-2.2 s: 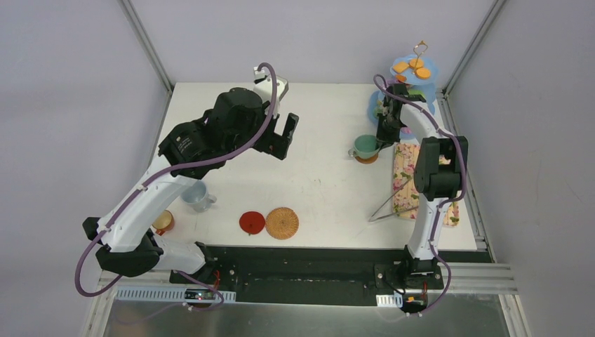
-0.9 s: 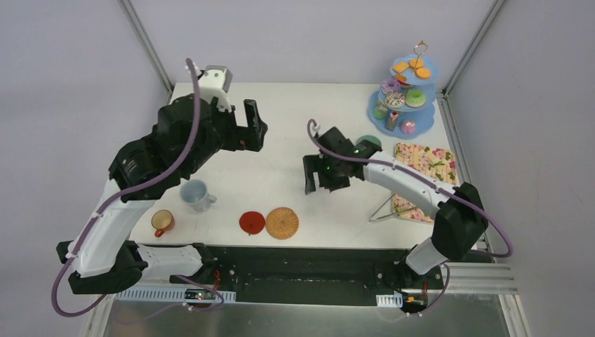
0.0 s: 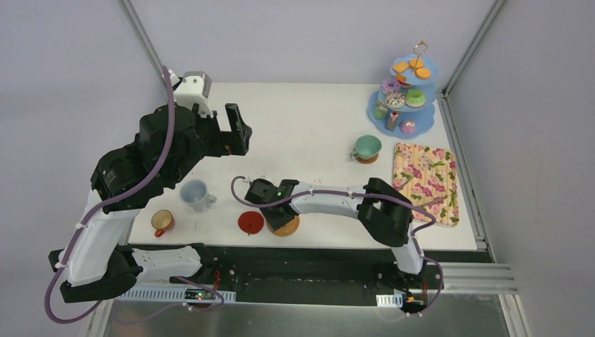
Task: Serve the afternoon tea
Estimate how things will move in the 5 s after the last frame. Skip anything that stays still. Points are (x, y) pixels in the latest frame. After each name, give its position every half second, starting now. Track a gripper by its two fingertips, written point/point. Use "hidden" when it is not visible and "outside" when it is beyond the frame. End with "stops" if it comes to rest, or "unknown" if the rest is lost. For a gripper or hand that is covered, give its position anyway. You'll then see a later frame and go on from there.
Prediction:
woven round coaster: (283, 222) (310, 181) (337, 140) (345, 135) stops
light blue mug: (196, 195) (196, 195) (196, 195) (196, 195) (196, 195) (196, 195) (196, 195) (196, 195) (196, 195) (214, 184) (250, 177)
robot's left gripper: (216, 126)/(251, 128) (228, 126)/(263, 131) (243, 129)/(276, 138) (249, 129)/(281, 140) (245, 151)/(277, 151) (184, 173)/(206, 151) (186, 209)/(192, 188) (188, 214)/(191, 198) (190, 208)/(191, 204) (200, 196)/(200, 196) (248, 182)/(248, 182)
robot's right gripper: (275, 227)/(280, 223) (296, 168)/(303, 166) (331, 131)/(337, 132) (333, 130)/(342, 131) (332, 117)/(349, 119) (327, 147)/(345, 149) (332, 156)/(351, 158) (335, 163)/(353, 164) (329, 166)/(347, 167) (300, 186)/(318, 182) (261, 206)/(277, 196)

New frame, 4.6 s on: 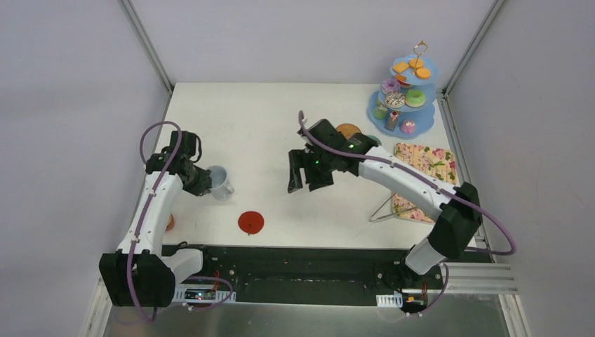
light blue mug: (218, 182) (259, 176) (266, 183) (267, 184) hidden hidden hidden (354, 119) stops
robot's left gripper: (211, 188)/(211, 188) (252, 182)/(252, 182) (262, 182)/(262, 182) (260, 183)/(264, 177) (226, 157)/(247, 136) (210, 159)/(236, 143) (210, 153)/(237, 139) stops
robot's right gripper: (287, 193)/(305, 187) (264, 200)/(279, 191) (269, 188)/(277, 183) (272, 187)/(274, 186) (298, 159)/(300, 160) (335, 122)/(337, 123) (341, 131)/(343, 132) (345, 128)/(347, 129) (346, 132)/(348, 133) stops

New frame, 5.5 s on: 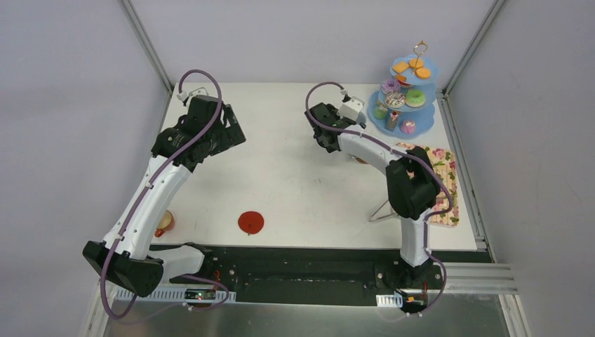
red round coaster: (251, 222) (251, 222) (251, 222) hidden (251, 222) (252, 222) (260, 212) (310, 142) (314, 135) hidden (319, 131)
robot's left gripper: (213, 147)/(240, 135) (196, 146)/(224, 131) (193, 160)/(216, 141) (195, 168)/(218, 148) (192, 161)/(216, 141) (176, 152)/(201, 131) (177, 150)/(204, 130) (185, 145)/(213, 128) (193, 140)/(222, 125) stops
robot's right gripper: (328, 128)/(350, 138) (270, 172)/(286, 167) (242, 237)/(251, 232) (244, 236)/(250, 232) (241, 225)/(249, 217) (239, 233)/(250, 216) (249, 216)/(258, 205) (297, 144)/(310, 138) (294, 142)/(310, 135) (308, 144)/(320, 139) (313, 132)/(322, 128)

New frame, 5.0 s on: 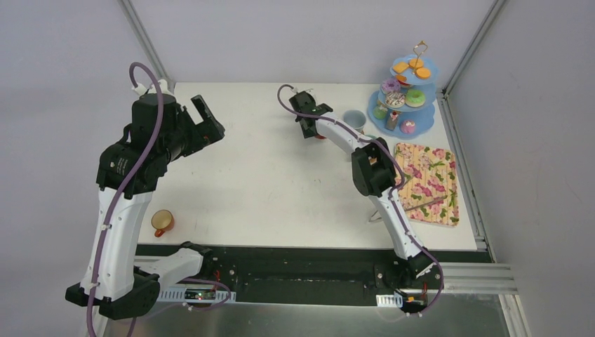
red round coaster: (319, 131) hidden hidden hidden hidden hidden (334, 115) stops
robot's left gripper: (194, 140)/(224, 127) (196, 140)/(226, 127) (200, 137)/(230, 125) (200, 140)/(229, 127) (198, 139)/(227, 126) (198, 141)/(228, 130) (195, 174)/(219, 156) (163, 209)/(177, 188) (163, 213)/(171, 197) (169, 213)/(172, 208) (215, 186)/(215, 186)
robot's right gripper: (313, 132)/(322, 128) (320, 121)/(329, 117) (318, 125)/(327, 120) (327, 130)/(330, 129) (326, 122)/(329, 121) (319, 116)/(327, 113) (310, 116)/(324, 116) (321, 161)/(334, 162) (323, 163)/(337, 163) (326, 164)/(339, 163) (309, 187)/(325, 180)

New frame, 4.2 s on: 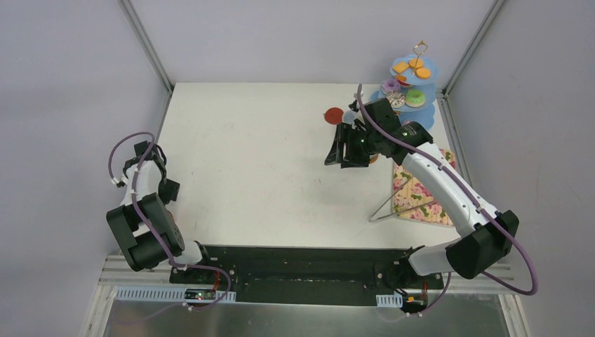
robot's left gripper: (165, 216)/(173, 201) (176, 208)/(176, 208) (247, 176)/(247, 176) (263, 170)/(263, 170) (264, 166)/(264, 166) (267, 173)/(263, 152) (221, 150)/(226, 119) (209, 162)/(231, 145) (214, 159)/(238, 145) stops
robot's right gripper: (325, 163)/(338, 163) (325, 169)/(341, 168) (290, 208)/(301, 193) (263, 205)/(273, 190) (264, 191)/(269, 184) (267, 184)/(267, 183) (284, 163)/(285, 162) (313, 109)/(314, 109) (326, 109)/(327, 109) (331, 110)/(333, 110) (334, 115)/(335, 115)

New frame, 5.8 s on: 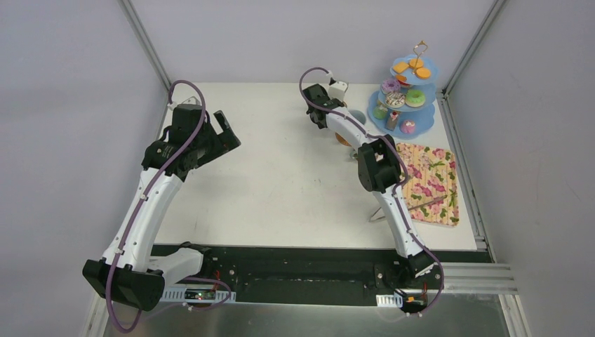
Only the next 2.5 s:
robot's left gripper: (216, 154)/(240, 140) (213, 154)/(238, 141) (213, 152)/(238, 139) (211, 140)/(237, 126) (206, 97)/(231, 81) (173, 58)/(198, 42)
robot's right gripper: (333, 117)/(334, 117) (331, 117)/(332, 117) (323, 117)/(338, 121) (296, 102)/(323, 105) (422, 89)/(456, 99) (456, 85)/(491, 99)

